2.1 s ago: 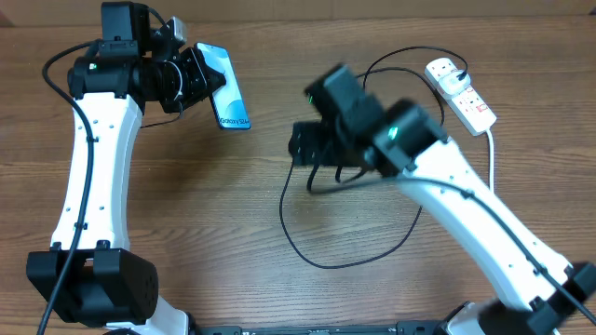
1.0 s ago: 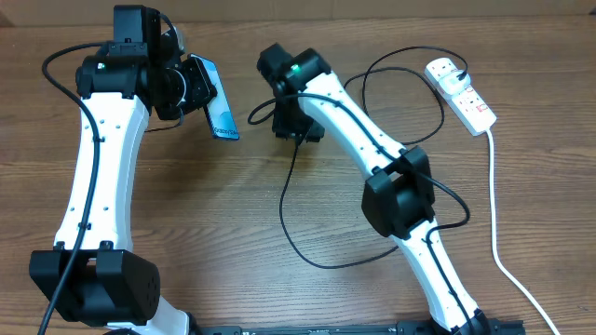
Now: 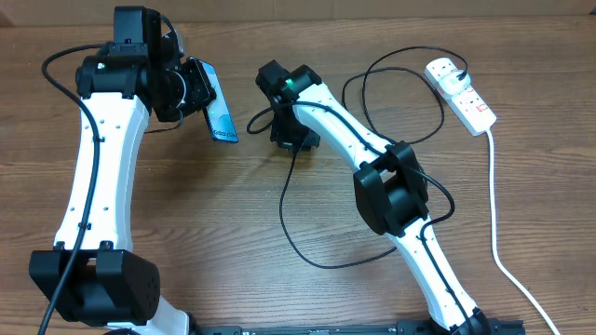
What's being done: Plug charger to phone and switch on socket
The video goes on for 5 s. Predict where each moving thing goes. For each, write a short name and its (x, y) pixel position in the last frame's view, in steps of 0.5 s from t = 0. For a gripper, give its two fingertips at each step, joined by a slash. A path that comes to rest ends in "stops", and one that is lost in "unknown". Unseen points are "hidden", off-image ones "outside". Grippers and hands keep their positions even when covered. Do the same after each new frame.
Galaxy smartphone with blue screen: (214, 100) (214, 100) (215, 95) (217, 67) (212, 37) (220, 43) (226, 48) (232, 51) stops
black charger cable: (372, 145) (372, 145) (373, 145) (371, 144) (359, 150) (356, 147) stops
robot's left gripper: (211, 96)/(211, 96) (211, 96)/(211, 96) (211, 96)/(211, 96) (209, 52)/(209, 52) (212, 32)/(212, 32) (228, 45)/(228, 44) (233, 46)/(233, 46) stops
robot's right gripper: (293, 147)/(301, 148) (297, 147)/(302, 147) (302, 148)/(302, 148) (306, 119)/(306, 119) (249, 161)/(249, 161) (242, 143)/(242, 143) (246, 138)/(246, 138) stops

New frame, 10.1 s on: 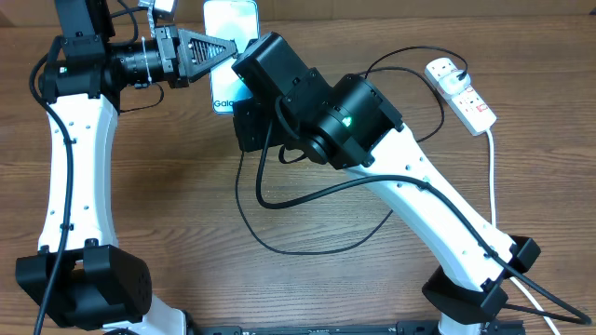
Galaxy smartphone with blue screen: (233, 57) (214, 82) (188, 106) (165, 125) stops
robot's left gripper: (234, 50)/(234, 50) (215, 76)/(215, 76) (177, 104)/(177, 104) (162, 116)/(162, 116) stops
robot's right gripper: (248, 123)/(248, 123) (250, 140)/(274, 135) (263, 97)/(291, 98) (235, 106)/(267, 107) (243, 135)/(265, 133) (256, 143)/(277, 143) (281, 146)/(302, 150) (294, 132)/(305, 136) (285, 138)/(296, 143) stops

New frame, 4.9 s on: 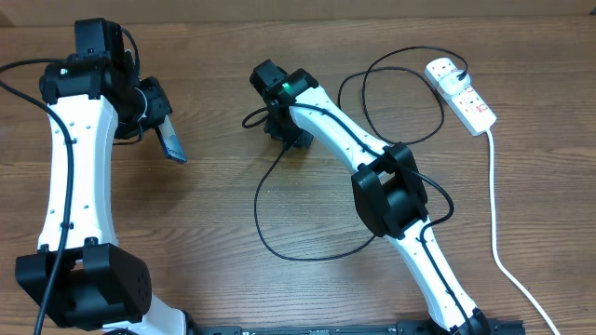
Galaxy smartphone with blue screen: (164, 128) (164, 128) (164, 128) (167, 125) (181, 108) (214, 51) (228, 42) (230, 44) (230, 45) (227, 56) (214, 84)
black charger cable: (361, 148) (361, 148) (361, 148) (361, 148) (361, 148) (355, 146) stops
robot's left gripper: (161, 118)/(161, 118) (161, 118)/(161, 118) (161, 118)/(161, 118) (161, 118)/(161, 118) (171, 110)/(171, 109) (218, 38)/(218, 38) (229, 32)/(229, 32) (230, 37)/(230, 37) (230, 36)/(230, 36) (230, 37)/(230, 37) (210, 84)/(210, 84)
robot's right gripper: (287, 136)/(295, 139) (288, 136)/(295, 139) (290, 136)/(298, 139) (295, 137)/(297, 138) (294, 137)/(294, 137) (261, 117)/(261, 117) (243, 145)/(243, 145) (247, 127)/(247, 127) (240, 133)/(240, 133) (251, 132)/(251, 132) (261, 122)/(299, 118)

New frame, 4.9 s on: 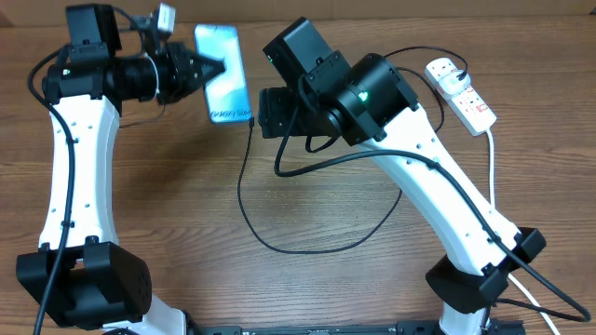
Galaxy smartphone with blue screen: (223, 73) (178, 126) (145, 142) (145, 142) (145, 142) (145, 142) (145, 140) (147, 140) (152, 137) (156, 134) (157, 133)
black charger cable: (351, 143) (351, 143) (351, 143) (353, 144) (355, 144) (370, 149) (378, 151) stops
robot's left gripper: (219, 72)/(219, 72) (170, 119)/(170, 119) (138, 131)/(139, 131) (139, 131)/(139, 131) (139, 131)/(139, 131) (139, 131)/(139, 131) (138, 130)/(139, 130) (140, 129)/(140, 129) (144, 128)/(145, 127) (152, 126)/(152, 125) (152, 126)/(152, 126)
robot's right gripper: (263, 120)/(299, 117) (242, 156)/(275, 150) (231, 179)/(256, 173) (231, 206)/(253, 200) (253, 211)/(253, 211) (290, 231)/(290, 231) (302, 221)/(327, 213) (306, 157)/(323, 157) (310, 154)/(323, 155) (309, 145)/(322, 146) (314, 150)/(322, 151)

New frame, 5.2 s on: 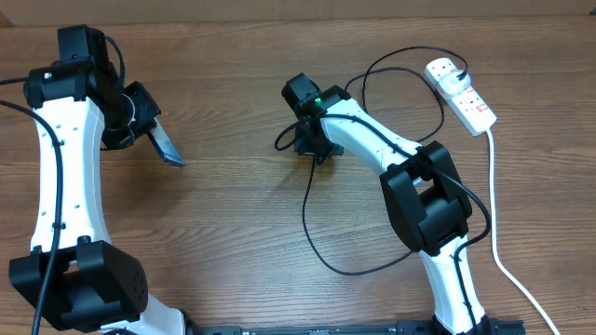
Galaxy smartphone with blue screen: (157, 133) (157, 133) (157, 133) (192, 89) (211, 68) (215, 64) stops
black charger cable: (378, 151) (378, 151) (378, 151) (373, 146) (361, 145) (354, 145) (352, 145) (350, 145) stops
robot's left gripper: (152, 126)/(152, 126) (152, 126)/(152, 126) (152, 126)/(152, 126) (192, 78)/(192, 78) (211, 62)/(211, 62) (214, 56)/(214, 56) stops
robot's right gripper: (316, 150)/(319, 150) (316, 154)/(321, 154) (315, 153)/(315, 153) (292, 147)/(292, 147) (261, 142)/(261, 142) (240, 150)/(240, 150) (233, 148)/(233, 148) (228, 153)/(228, 153) (225, 152)/(225, 152) (227, 143)/(227, 143) (225, 152)/(225, 152)

